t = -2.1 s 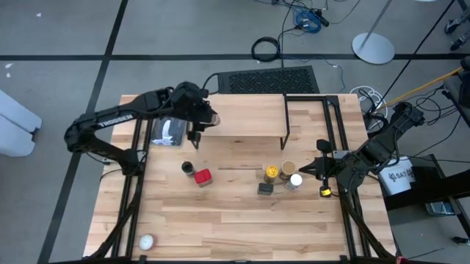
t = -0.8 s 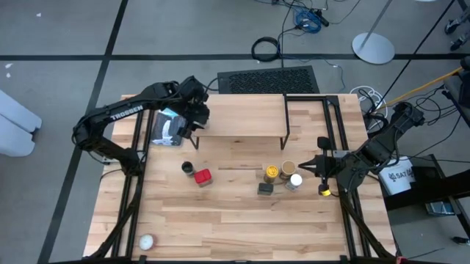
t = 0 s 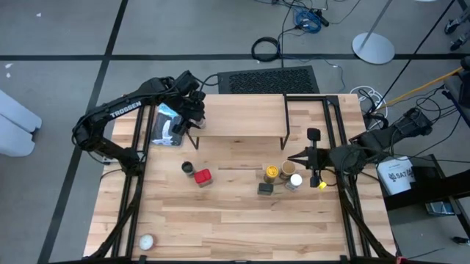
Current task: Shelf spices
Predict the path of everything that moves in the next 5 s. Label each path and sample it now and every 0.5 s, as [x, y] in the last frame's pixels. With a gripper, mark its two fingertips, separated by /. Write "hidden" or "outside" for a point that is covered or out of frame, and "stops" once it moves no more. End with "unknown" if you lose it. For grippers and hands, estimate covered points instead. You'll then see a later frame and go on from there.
robot's left gripper: [204, 119]/[200, 128] [206, 118]/[201, 127] [208, 116]/[204, 125] [208, 117]/[204, 126] [209, 117]/[205, 126] [209, 114]/[205, 126] [208, 102]/[206, 115] [209, 96]/[211, 110] [208, 109]/[209, 121] stops

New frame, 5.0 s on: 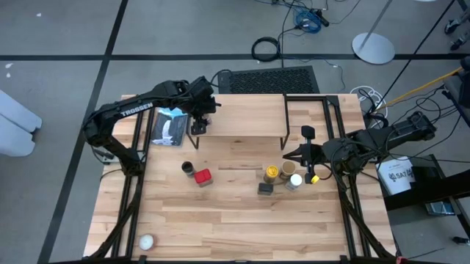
robot's left gripper: [207, 112]/[208, 124] [206, 116]/[206, 127] [206, 116]/[206, 128] [203, 113]/[203, 125] [196, 107]/[199, 119] [187, 120]/[190, 132] [188, 142]/[191, 156] [207, 155]/[210, 169] [207, 146]/[208, 156] [192, 150]/[195, 159] [193, 149]/[196, 159]
robot's right gripper: [283, 157]/[283, 157] [283, 157]/[283, 157] [283, 157]/[283, 157] [283, 157]/[283, 157] [283, 157]/[283, 157] [281, 157]/[281, 157] [268, 168]/[268, 168] [270, 169]/[270, 169] [269, 173]/[269, 173] [272, 180]/[271, 174] [271, 181]/[270, 168]

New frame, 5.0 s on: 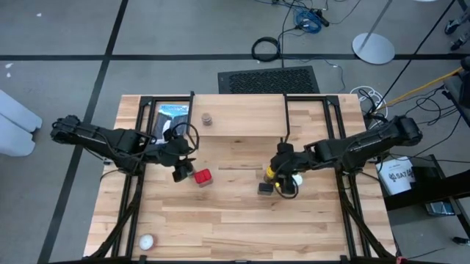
black spice tin: [265, 188] [265, 188] [265, 188] [265, 188] [265, 188] [265, 188] hidden hidden hidden [240, 173] [235, 164]
robot's left gripper: [193, 149]/[196, 159] [193, 149]/[195, 159] [186, 152]/[189, 162] [182, 155]/[186, 168] [193, 160]/[196, 174] [198, 159]/[201, 174] [201, 159]/[203, 174] [203, 159]/[205, 174] [207, 160]/[209, 175] [214, 159]/[217, 175] [226, 156]/[229, 175]
robot's right gripper: [271, 181]/[270, 168] [271, 180]/[271, 166] [273, 179]/[273, 165] [272, 178]/[272, 165] [271, 186]/[269, 172] [265, 196]/[264, 183] [263, 198]/[263, 185] [263, 195]/[263, 188] [258, 195]/[258, 189] [246, 181]/[246, 174] [240, 164]/[239, 157]

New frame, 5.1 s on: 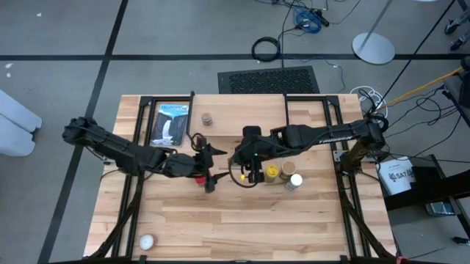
black spice tin: [234, 162] [234, 162] [233, 162] [233, 162] [233, 162] [234, 161] [237, 155] [243, 145] [244, 143] [244, 140] [246, 135]
robot's left gripper: [227, 153]/[231, 173] [233, 150]/[237, 168] [234, 154]/[237, 167] [235, 157]/[237, 166] [235, 158]/[236, 166] [235, 158]/[236, 166] [236, 152]/[237, 160] [240, 143]/[242, 151] [241, 141]/[242, 149] [242, 137]/[243, 146] [241, 129]/[242, 137]
robot's right gripper: [239, 163]/[239, 156] [239, 162]/[238, 155] [238, 162]/[237, 155] [238, 162]/[237, 154] [237, 162]/[237, 152] [240, 164]/[238, 151] [247, 163]/[246, 149] [263, 154]/[262, 139] [267, 151]/[266, 136] [258, 148]/[257, 133] [260, 137]/[260, 123]

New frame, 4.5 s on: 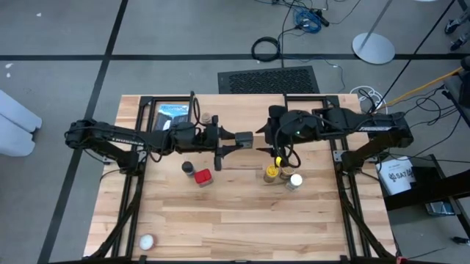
black spice tin: [244, 140] [246, 135] [249, 131] [250, 131] [251, 130] [251, 126] [252, 122] [251, 121] stops
robot's left gripper: [242, 137]/[243, 146] [241, 129]/[242, 137] [244, 126]/[246, 133] [248, 129]/[249, 137] [248, 128]/[249, 135] [247, 128]/[249, 135] [244, 117]/[248, 130] [231, 105]/[237, 119] [220, 107]/[226, 123] stops
robot's right gripper: [258, 148]/[257, 133] [260, 137]/[260, 123] [261, 134]/[259, 121] [257, 136]/[255, 122] [253, 135]/[251, 123] [252, 132]/[252, 125] [254, 124]/[254, 117] [255, 117]/[255, 110] [247, 120]/[246, 114] [251, 118]/[251, 112] [252, 120]/[252, 112]

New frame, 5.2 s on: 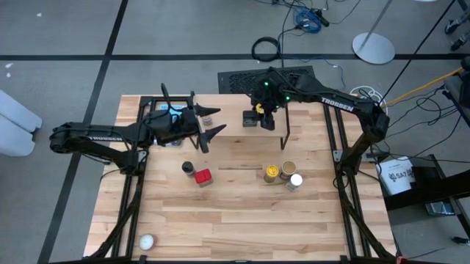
robot's left gripper: [221, 109]/[226, 125] [212, 117]/[216, 132] [200, 155]/[202, 168] [186, 161]/[190, 175] [183, 160]/[188, 174] [185, 161]/[189, 175] [187, 162]/[190, 175] [188, 163]/[191, 176] [187, 160]/[189, 173] [189, 160]/[190, 174] [189, 165]/[190, 177]
robot's right gripper: [253, 120]/[253, 111] [259, 124]/[258, 111] [261, 158]/[258, 144] [254, 189]/[248, 175] [249, 189]/[243, 176] stops

